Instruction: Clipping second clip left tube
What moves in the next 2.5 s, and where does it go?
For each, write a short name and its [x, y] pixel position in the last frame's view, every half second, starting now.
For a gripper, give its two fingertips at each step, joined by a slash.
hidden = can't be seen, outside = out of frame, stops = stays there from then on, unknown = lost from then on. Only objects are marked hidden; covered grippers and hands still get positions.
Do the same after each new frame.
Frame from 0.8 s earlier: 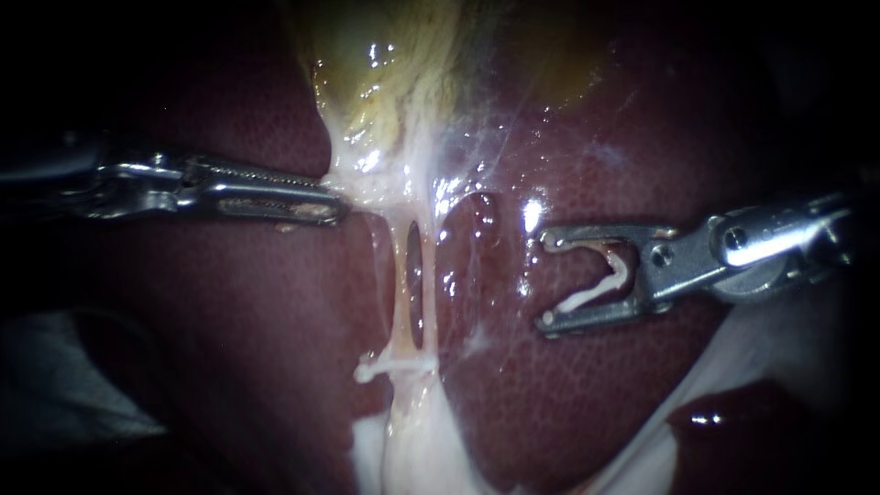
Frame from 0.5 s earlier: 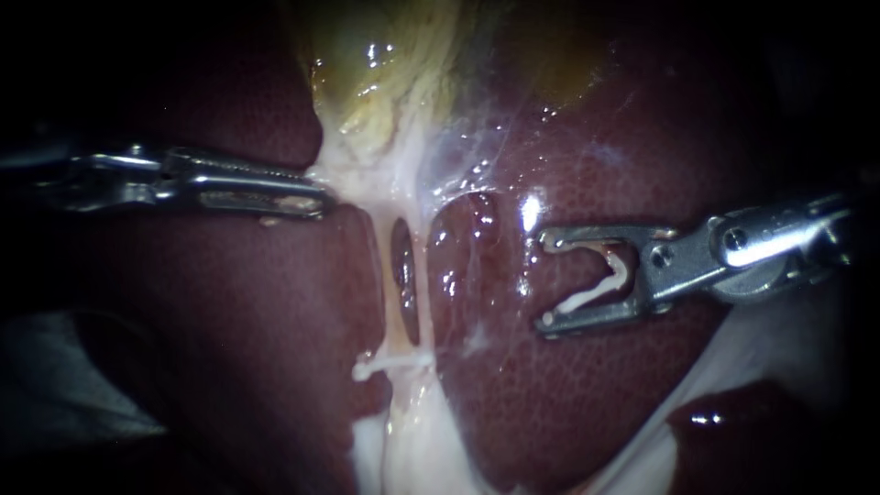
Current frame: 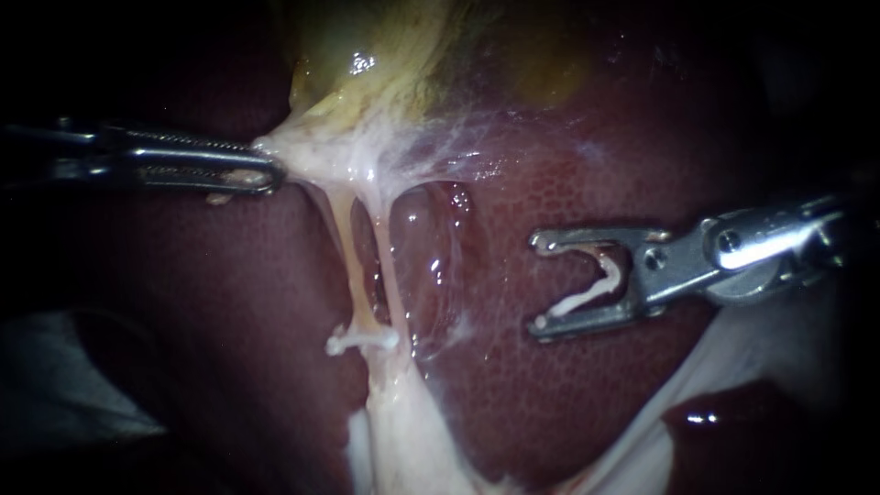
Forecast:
white surgical clip: [583, 279] [476, 316] [439, 322] [402, 327] [366, 333] [352, 344]
white surgical clip: [363, 340] [363, 340] [361, 346] [359, 353] [357, 360] [356, 368]
right gripper: [532, 239]/[531, 331] [425, 283]/[422, 373] [386, 293]/[389, 377] [348, 303]/[356, 381] [309, 312]/[323, 385] [301, 345]/[305, 368]

